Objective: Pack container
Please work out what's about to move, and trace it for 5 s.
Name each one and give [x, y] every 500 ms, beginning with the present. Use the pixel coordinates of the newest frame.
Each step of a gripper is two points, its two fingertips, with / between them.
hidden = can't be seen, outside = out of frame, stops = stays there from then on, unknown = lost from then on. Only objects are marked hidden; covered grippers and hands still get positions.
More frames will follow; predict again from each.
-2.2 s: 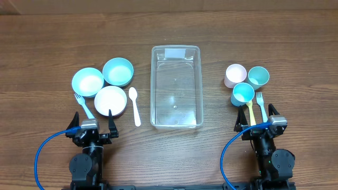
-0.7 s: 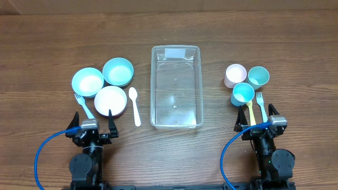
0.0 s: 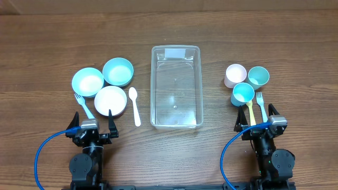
white bowl: [110, 101] [110, 101] [110, 101] [110, 101] [110, 101] [110, 101] [110, 101] [110, 101] [110, 101] [109, 98] [126, 71]
robot's left gripper: [79, 113]/[109, 110] [79, 113]/[109, 110] [79, 113]/[109, 110] [79, 113]/[109, 110] [85, 106]/[116, 108] [95, 97]/[122, 98] [106, 92]/[131, 95] [120, 100]/[135, 104] [118, 100]/[127, 102] [122, 104]/[122, 104] [145, 79]/[145, 79]
robot's right gripper: [241, 107]/[269, 105] [242, 106]/[270, 104] [246, 103]/[276, 102] [244, 105]/[273, 104] [242, 106]/[270, 106] stops

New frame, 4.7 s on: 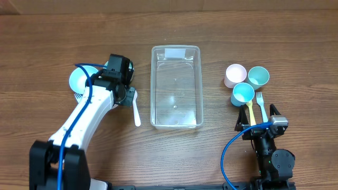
white bowl: [107, 95] [134, 70] [153, 67] [168, 68] [170, 70] stops
robot's left gripper: [122, 97]/[122, 97] [179, 73]/[179, 73] [188, 75]/[188, 76] [176, 70]/[180, 74] [145, 55]/[162, 67] [108, 72]/[128, 78] [119, 73]/[131, 80] [119, 74]/[128, 79] [118, 73]/[129, 79] [122, 74]/[132, 79] [128, 78]/[132, 80]

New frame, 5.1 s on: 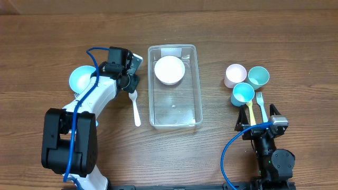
robot's left gripper: [128, 78]/[132, 80] [128, 79]/[131, 80] [129, 74]/[129, 74] [156, 51]/[156, 52] [179, 73]/[179, 73] [181, 70]/[182, 70] [178, 69]/[179, 69] [166, 59]/[183, 77] [123, 62]/[150, 71] [77, 89]/[103, 84] [89, 85]/[104, 86]

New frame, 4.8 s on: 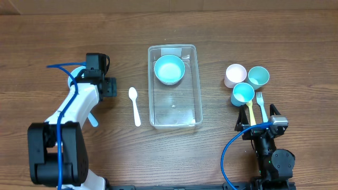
light blue bowl: [84, 81] [84, 81] [84, 81] [84, 81] [95, 62] [131, 47] [163, 58] hidden [170, 69] stops
robot's left gripper: [83, 88]/[108, 87] [92, 84]/[101, 85] [92, 82]/[101, 83] [94, 82]/[102, 83] [100, 78]/[100, 78] [155, 54]/[155, 54] [179, 69]/[179, 69] [173, 63]/[190, 78] [92, 63]/[123, 57] [64, 80]/[92, 66] [64, 81]/[93, 66]

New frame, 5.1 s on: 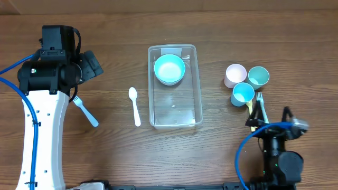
blue cup: [242, 94] [242, 94] [242, 95] [242, 95] [242, 96] [241, 97] [240, 99] [190, 92] [182, 91] [181, 93] [184, 95]
robot's right gripper: [259, 101]/[286, 108] [251, 96]/[280, 106] [237, 95]/[258, 102] [236, 93]/[254, 99] [251, 100]/[259, 103] [250, 99]/[253, 100] [251, 101]/[251, 101] [202, 88]/[202, 88] [192, 86]/[192, 86] [193, 90]/[193, 90] [193, 95]/[193, 95]

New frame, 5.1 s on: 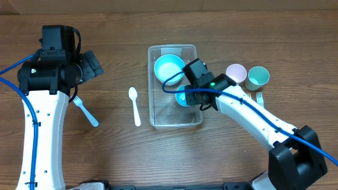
green cup: [257, 78] [257, 78] [257, 78] [257, 78] [257, 78] [249, 76] [239, 72] [191, 83] [184, 90] stops
robot's right gripper: [196, 94]/[196, 94] [185, 91]/[197, 90] [242, 65]/[256, 69] [263, 80]/[274, 86] [261, 80]/[273, 86] [264, 86]/[264, 86] [273, 73]/[273, 73] [197, 83]/[197, 83] [186, 86]/[205, 82] [244, 72]/[265, 79] [235, 84]/[254, 92]

